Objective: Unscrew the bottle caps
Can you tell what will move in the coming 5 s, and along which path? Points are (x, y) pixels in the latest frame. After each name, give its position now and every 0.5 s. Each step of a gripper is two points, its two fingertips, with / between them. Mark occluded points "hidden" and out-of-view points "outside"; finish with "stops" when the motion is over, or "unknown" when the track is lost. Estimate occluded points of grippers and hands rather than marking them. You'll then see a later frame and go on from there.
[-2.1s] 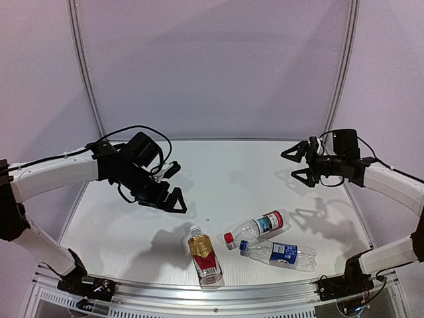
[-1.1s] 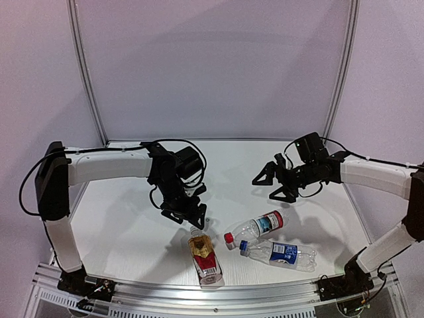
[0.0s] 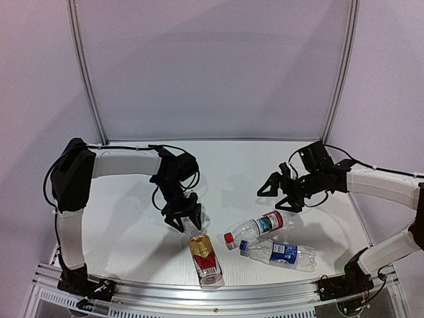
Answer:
gold and red labeled bottle: (205, 257) (205, 257) (201, 257) (199, 228) (197, 198) (198, 171) (197, 168) (193, 167) (188, 163) (180, 145) (176, 147)
white bottle cap: (195, 230) (195, 230) (195, 229) (190, 197) (184, 164) (178, 135) (175, 132) (170, 133) (166, 126) (159, 102) (152, 105)
left gripper: (200, 229)/(183, 232) (203, 230)/(188, 235) (202, 231)/(191, 234) (197, 197)/(189, 200) (191, 162)/(187, 165) (185, 132)/(181, 136) (181, 128)/(178, 133) (174, 128)/(169, 133) (156, 116)/(140, 126) (158, 104)/(154, 112) (159, 94)/(156, 102)
right gripper: (257, 194)/(275, 207) (260, 197)/(278, 209) (261, 198)/(279, 210) (241, 194)/(257, 195) (221, 189)/(235, 179) (199, 179)/(213, 165) (190, 176)/(206, 161) (187, 177)/(204, 163) (184, 174)/(201, 160) (175, 156)/(192, 143) (171, 158)/(188, 145)

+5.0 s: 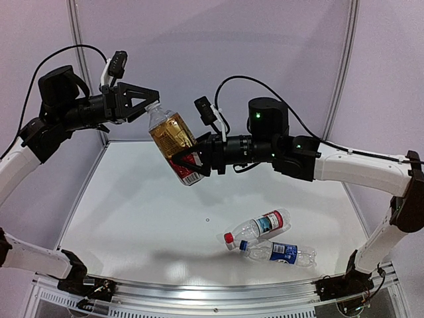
gold and red labeled bottle: (176, 147) (173, 149) (174, 147) (183, 148) (191, 151) (190, 149) (187, 146) (183, 149) (181, 152) (180, 151) (179, 158)
white bottle cap: (152, 105) (150, 109) (154, 112) (165, 112) (175, 111) (174, 106) (168, 100) (163, 105) (161, 114) (162, 125) (157, 125)
left gripper: (159, 94)/(156, 101) (157, 99)/(154, 106) (159, 104)/(151, 114) (146, 101)/(135, 114) (126, 91)/(120, 103) (139, 88)/(141, 99) (163, 90)/(163, 103) (170, 91)/(171, 100) (170, 102)/(167, 110) (163, 117)/(150, 131) (135, 104)/(126, 119)
right gripper: (172, 158)/(188, 144) (168, 160)/(186, 146) (168, 158)/(187, 144) (176, 159)/(194, 147) (184, 161)/(202, 151) (184, 159)/(202, 149) (180, 157)/(199, 145) (176, 160)/(195, 146) (174, 163)/(193, 149) (175, 160)/(191, 148) (174, 170)/(191, 154)

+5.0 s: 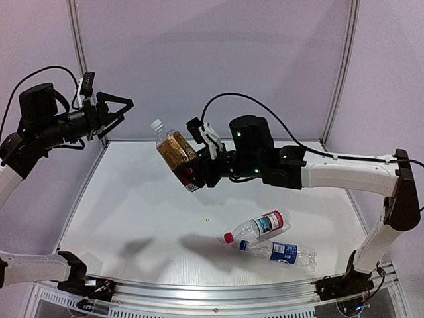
gold and red labeled bottle: (179, 159) (173, 157) (172, 154) (175, 150) (181, 155) (180, 156) (177, 152) stops
white bottle cap: (157, 125) (150, 119) (150, 116) (156, 119) (161, 127) (158, 123) (154, 114) (152, 110) (154, 111) (156, 113) (157, 117)
left gripper: (133, 103)/(124, 118) (151, 104)/(148, 115) (160, 104)/(157, 112) (162, 111)/(154, 123) (162, 110)/(150, 128) (160, 103)/(150, 118) (157, 98)/(152, 108) (159, 96)/(155, 106) (164, 99)/(161, 106) (162, 99)/(156, 108) (150, 95)/(137, 110)
right gripper: (174, 171)/(191, 154) (169, 169)/(187, 152) (166, 165)/(185, 149) (170, 160)/(188, 146) (176, 165)/(193, 152) (175, 167)/(192, 152) (171, 164)/(190, 148) stops

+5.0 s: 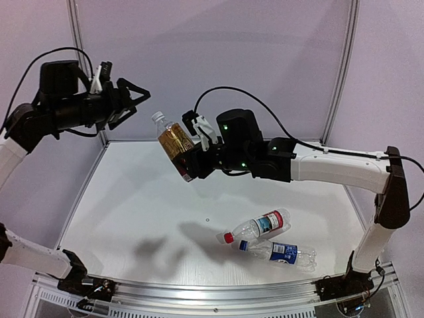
gold and red labeled bottle: (178, 149) (176, 153) (173, 149) (172, 150) (173, 152) (175, 155) (170, 153) (168, 152) (168, 152) (173, 152) (181, 150)
white bottle cap: (158, 117) (154, 117) (150, 112) (150, 115) (151, 119) (152, 124) (145, 118) (142, 114) (142, 116) (149, 120) (157, 121)
left gripper: (150, 95)/(136, 110) (147, 97)/(137, 110) (160, 96)/(155, 106) (163, 102)/(155, 112) (159, 105)/(145, 120) (151, 103)/(135, 123) (148, 98)/(136, 113) (152, 98)/(145, 108) (155, 101)/(152, 108) (149, 106)/(144, 116) (141, 108)/(133, 120)
right gripper: (172, 160)/(190, 146) (171, 165)/(189, 149) (167, 161)/(186, 145) (167, 162)/(185, 146) (169, 163)/(186, 148) (171, 167)/(188, 151) (167, 166)/(184, 149) (164, 164)/(182, 147) (164, 164)/(181, 147) (170, 163)/(186, 147) (177, 160)/(193, 146)

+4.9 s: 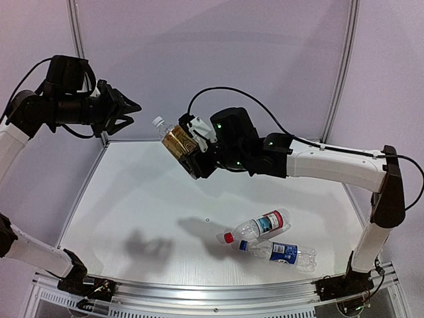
gold and red labeled bottle: (182, 149) (177, 152) (168, 148) (169, 148) (163, 148) (170, 148) (171, 147) (166, 131) stops
white bottle cap: (158, 122) (152, 119) (143, 111) (144, 113) (136, 118) (144, 121) (145, 119) (142, 91) (139, 89) (141, 92) (143, 93)
left gripper: (141, 109)/(134, 121) (140, 104)/(128, 118) (155, 96)/(149, 107) (159, 97)/(155, 105) (149, 108)/(139, 119) (140, 104)/(130, 121) (135, 90)/(126, 109) (135, 76)/(130, 87) (145, 71)/(144, 79) (155, 73)/(155, 84) (151, 77)/(151, 88)
right gripper: (178, 160)/(193, 146) (173, 162)/(190, 147) (163, 158)/(182, 143) (164, 160)/(182, 144) (160, 160)/(176, 143) (168, 158)/(183, 143) (168, 159)/(184, 143) (162, 142)/(181, 127) stops

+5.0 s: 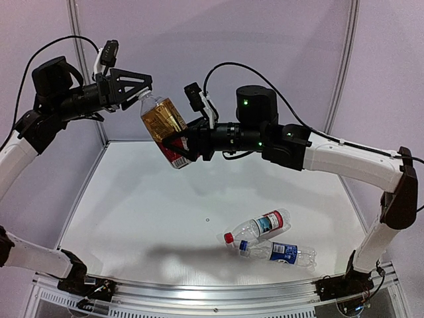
gold and red labeled bottle: (166, 132) (167, 134) (170, 139) (175, 148) (177, 148) (178, 148) (174, 147) (171, 143) (169, 142) (170, 142) (165, 143)
white bottle cap: (143, 93) (142, 94) (142, 95) hidden (138, 202) (144, 202) stops
left gripper: (151, 77)/(151, 88) (146, 87)/(143, 94) (141, 112)/(137, 118) (130, 170)/(126, 172) (135, 194)/(131, 193) (133, 179)/(123, 177) (117, 127)/(103, 136) (137, 104)/(130, 121) (150, 96)/(141, 114) (154, 100)/(149, 109) (150, 103)/(146, 109)
right gripper: (162, 142)/(181, 127) (163, 144)/(181, 130) (165, 149)/(184, 135) (171, 159)/(189, 144) (173, 159)/(190, 144) (174, 159)/(191, 144) (170, 158)/(188, 143) (167, 154)/(184, 140) (164, 153)/(183, 139) (166, 153)/(184, 138) (166, 156)/(183, 144)

